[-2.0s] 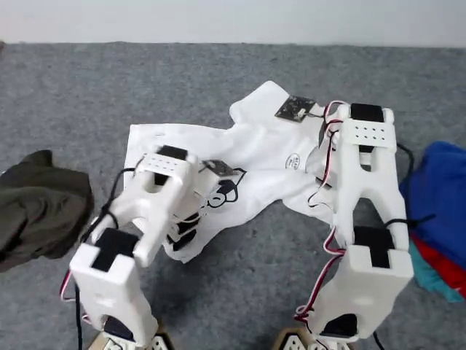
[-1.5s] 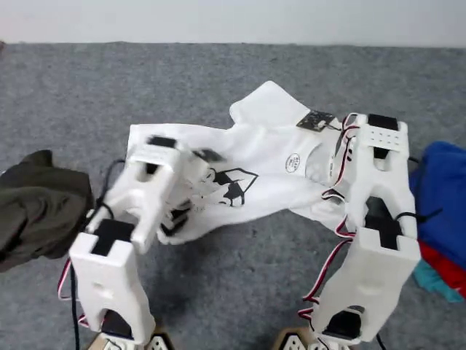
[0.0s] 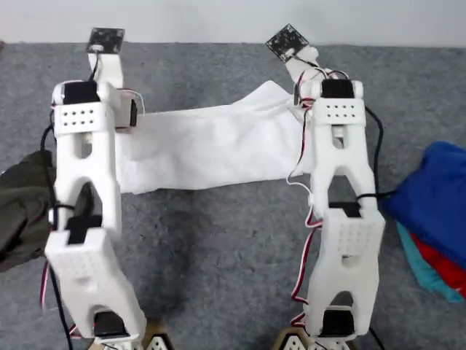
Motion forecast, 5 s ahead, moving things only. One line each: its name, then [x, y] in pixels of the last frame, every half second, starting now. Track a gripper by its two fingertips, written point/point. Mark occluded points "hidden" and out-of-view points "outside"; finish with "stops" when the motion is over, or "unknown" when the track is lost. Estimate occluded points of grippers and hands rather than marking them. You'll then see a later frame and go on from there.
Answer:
white T-shirt: [226, 144] [228, 148] [227, 148] [227, 147] [227, 145] [227, 145] [226, 148] [226, 151] [226, 153] [227, 158] [234, 174]
left gripper: [131, 135]/[125, 135] [142, 136]/[127, 138] [144, 163]/[119, 161] [147, 202]/[119, 195] [141, 190]/[127, 186] [135, 188]/[129, 185] [130, 200]/[124, 197] [125, 213]/[118, 208] [124, 215]/[117, 211] [123, 215]/[116, 210] [118, 213]/[112, 209]
right gripper: [321, 130]/[328, 126] [316, 131]/[329, 125] [318, 147]/[340, 136] [325, 165]/[349, 154] [324, 166]/[349, 156] [324, 169]/[348, 160] [323, 176]/[344, 169] [323, 184]/[339, 178] [317, 190]/[330, 186] [316, 197]/[324, 194] [333, 207]/[341, 203]

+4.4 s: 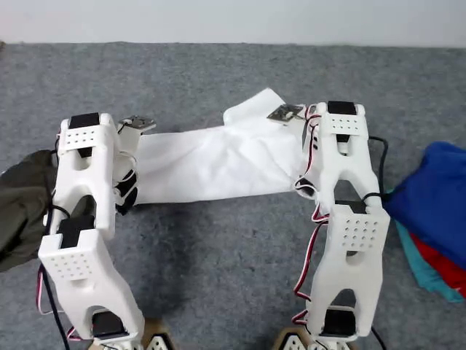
white T-shirt: [226, 155] [233, 171] [240, 186] [244, 195] stops
left gripper: [124, 215]/[117, 211] [119, 213]/[112, 209] [114, 211]/[108, 207] [117, 203]/[110, 200] [130, 186]/[123, 183] [143, 169]/[137, 166] [144, 170]/[137, 167] [128, 169]/[121, 166] [115, 163]/[109, 161] [115, 172]/[109, 169] [116, 177]/[110, 174]
right gripper: [312, 195]/[321, 192] [329, 205]/[338, 201] [347, 214]/[355, 210] [353, 216]/[361, 212] [344, 206]/[352, 202] [335, 195]/[343, 191] [322, 187]/[330, 183] [317, 176]/[325, 172] [313, 169]/[321, 165] [302, 179]/[311, 170] [300, 181]/[310, 164]

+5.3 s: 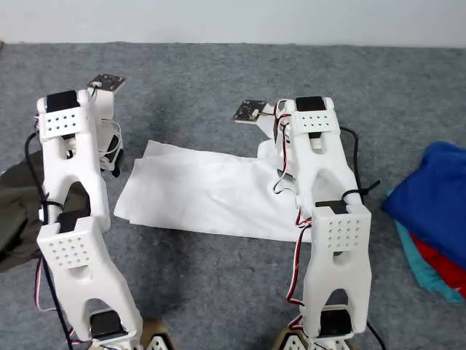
left gripper: [116, 177]/[110, 174] [116, 177]/[110, 174] [116, 177]/[110, 174] [116, 177]/[110, 174] [116, 177]/[110, 174] [119, 189]/[112, 184] stops
right gripper: [299, 180]/[309, 162] [292, 172]/[301, 160] [288, 174]/[297, 162] [284, 175]/[293, 164] [280, 177]/[288, 166] [286, 174]/[294, 163] [295, 167]/[301, 160] [290, 152]/[296, 147] [308, 157]/[315, 152] [327, 162]/[334, 157] [320, 155]/[328, 148]

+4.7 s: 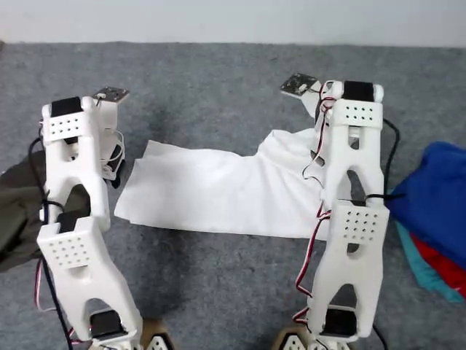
white T-shirt: [244, 190] [244, 188] [243, 185] [243, 184] [243, 184] [244, 185] [244, 186] [244, 191] [242, 199] stops
left gripper: [116, 188]/[111, 184] [117, 190]/[111, 187] [118, 196]/[111, 192] [118, 198]/[111, 194] [118, 198]/[111, 194] [118, 198]/[111, 194] [118, 198]/[111, 194] [118, 198]/[111, 194] [118, 198]/[111, 194] [119, 198]/[111, 194] [136, 202]/[112, 196]
right gripper: [334, 164]/[341, 159] [318, 150]/[326, 143] [313, 136]/[319, 131] [317, 146]/[324, 141] [320, 147]/[327, 142] [321, 149]/[328, 144] [323, 152]/[329, 147] [319, 176]/[326, 171] [314, 211]/[322, 207] [317, 211]/[324, 207] [318, 206]/[326, 201]

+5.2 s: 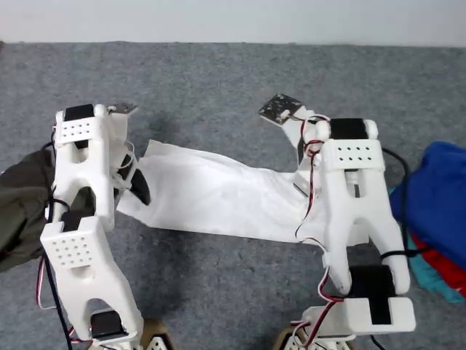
white T-shirt: [242, 200] [243, 200] [245, 200] [259, 202] [280, 204] [294, 207] [289, 217] stops
left gripper: [147, 205]/[112, 197] [155, 193]/[121, 187] [157, 187]/[141, 182] [191, 189]/[185, 184] [253, 202]/[247, 196] [314, 212]/[307, 206] [300, 202]/[288, 194] [236, 193]/[225, 188] [171, 184]/[163, 182] [170, 188]/[162, 184] [170, 190]/[162, 187]
right gripper: [319, 202]/[327, 197] [336, 203]/[344, 197] [352, 206]/[360, 202] [384, 217]/[392, 213] [426, 232]/[433, 229] [448, 244]/[456, 241] [419, 239]/[427, 236] [370, 221]/[378, 217] [322, 203]/[330, 198] stops

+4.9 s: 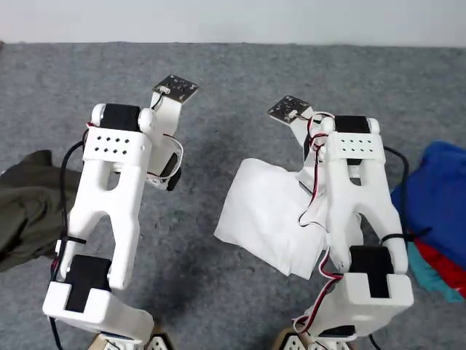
white T-shirt: [289, 217] [289, 217] [293, 210] [297, 204] [297, 206] [295, 208] [291, 209] [289, 210] [288, 209] [307, 194] [382, 169]
left gripper: [170, 190]/[162, 187] [170, 191]/[162, 187] [170, 191]/[162, 187] [170, 192]/[162, 187] [170, 192]/[162, 187] [169, 195]/[161, 190] [169, 200]/[161, 196] [167, 201]/[160, 197] [165, 200]/[159, 197] [163, 202]/[156, 199] [154, 210]/[147, 206]
right gripper: [324, 203]/[333, 197] [324, 200]/[332, 196] [331, 188]/[338, 183] [340, 175]/[347, 171] [348, 172]/[356, 168] [348, 179]/[361, 175] [333, 202]/[358, 198] [317, 217]/[349, 214] [309, 219]/[338, 215] [331, 204]/[339, 204] [395, 179]/[403, 182]

